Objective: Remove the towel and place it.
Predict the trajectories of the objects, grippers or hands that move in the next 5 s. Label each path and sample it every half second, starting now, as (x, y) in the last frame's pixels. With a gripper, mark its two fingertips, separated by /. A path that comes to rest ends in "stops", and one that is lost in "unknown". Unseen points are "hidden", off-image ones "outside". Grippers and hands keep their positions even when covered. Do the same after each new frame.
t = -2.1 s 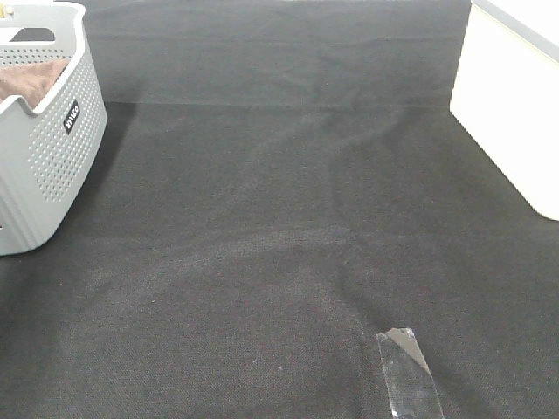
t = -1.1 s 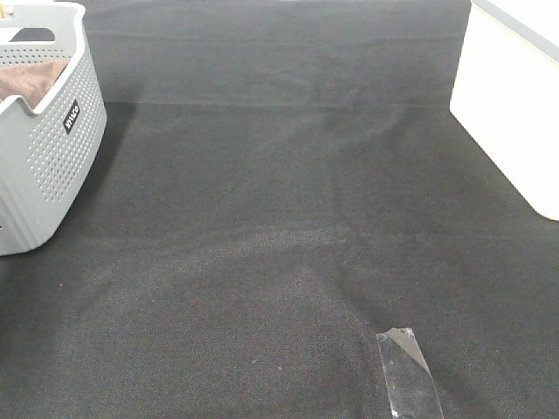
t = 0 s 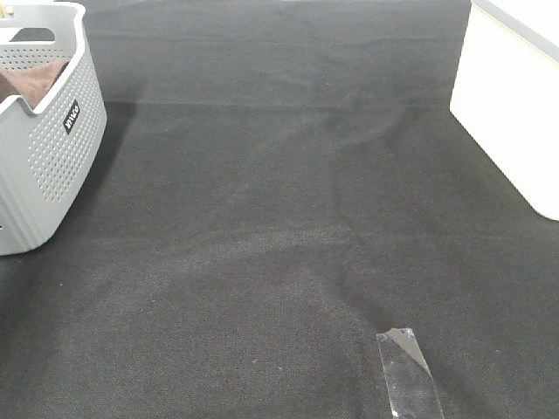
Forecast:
brown towel: (24, 85) (23, 79) (26, 55) (25, 52) (49, 51) (140, 42) (150, 43) (159, 44) (169, 46) (182, 50) (221, 62)
right gripper: outside outside outside (536, 115)/(536, 140) (408, 81)/(408, 102) (340, 48)/(342, 69) (300, 46)/(303, 66) (261, 44)/(264, 63) (228, 44)/(232, 63) (238, 61)/(241, 77) outside

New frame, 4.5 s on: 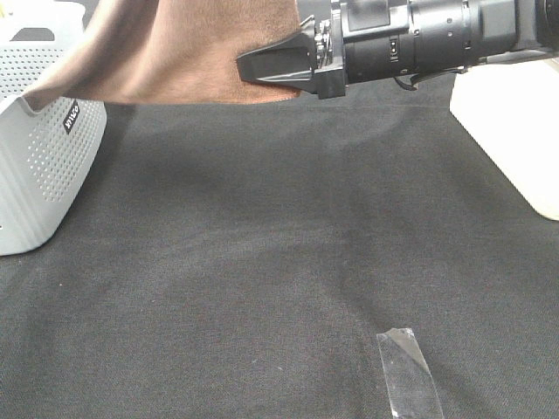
brown towel: (179, 49) (219, 61) (258, 74) (294, 85) (271, 76) (251, 68) (266, 59) (272, 57) (275, 59) stops

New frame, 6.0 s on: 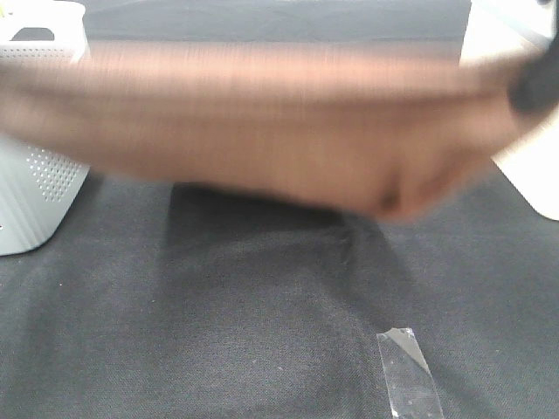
brown towel: (275, 124) (272, 261) (269, 307) (268, 306) stops
left gripper: outside outside outside outside outside outside outside outside (63, 292)/(128, 304) (76, 213)/(139, 220) (105, 175)/(161, 178)
right gripper: (511, 94)/(515, 105) (552, 278)/(556, 288) outside outside outside outside outside outside (473, 234)/(538, 237) (452, 183)/(515, 196) (422, 156)/(477, 173)

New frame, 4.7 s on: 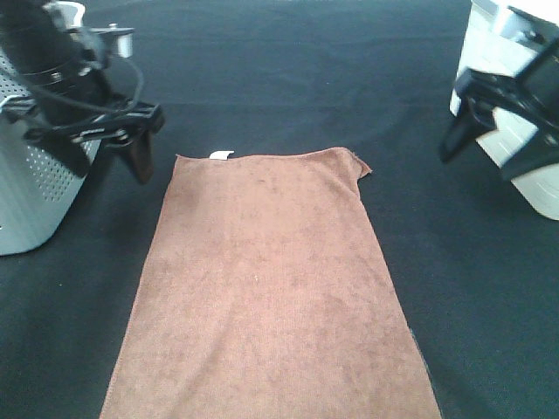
brown towel: (269, 302) (269, 302) (269, 302) (269, 302) (269, 302) (269, 301) (268, 293) (267, 275) (268, 264) (268, 268) (268, 272)
left gripper: (82, 176)/(144, 182) (116, 174)/(170, 176) (147, 174)/(193, 173) (157, 184)/(202, 182) (176, 185)/(211, 182) (192, 184)/(198, 185) (192, 160)/(198, 160) (187, 117)/(193, 117) (190, 87)/(197, 87) (196, 101)/(202, 101) (199, 98)/(205, 98)
right gripper: (443, 160)/(505, 177) (411, 154)/(463, 172) (380, 152)/(422, 170) (351, 162)/(388, 180) (332, 159)/(361, 169) (339, 164)/(345, 165) (342, 146)/(347, 147) (346, 94)/(351, 96) (339, 77)/(344, 79) (335, 85)/(340, 88) (328, 93)/(333, 96)

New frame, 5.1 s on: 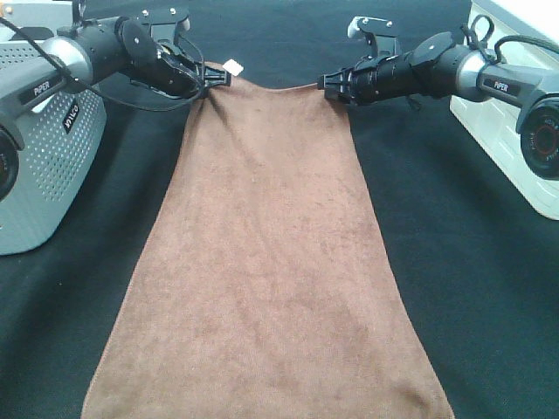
right gripper: (326, 95)/(331, 98) (319, 85)/(332, 89) (327, 84)/(341, 91) (346, 90)/(359, 101) (340, 93)/(352, 104) (334, 94)/(346, 105) (333, 101)/(345, 112) (321, 106)/(336, 117) (318, 107)/(331, 115) (325, 107)/(332, 109) (335, 103)/(341, 106)

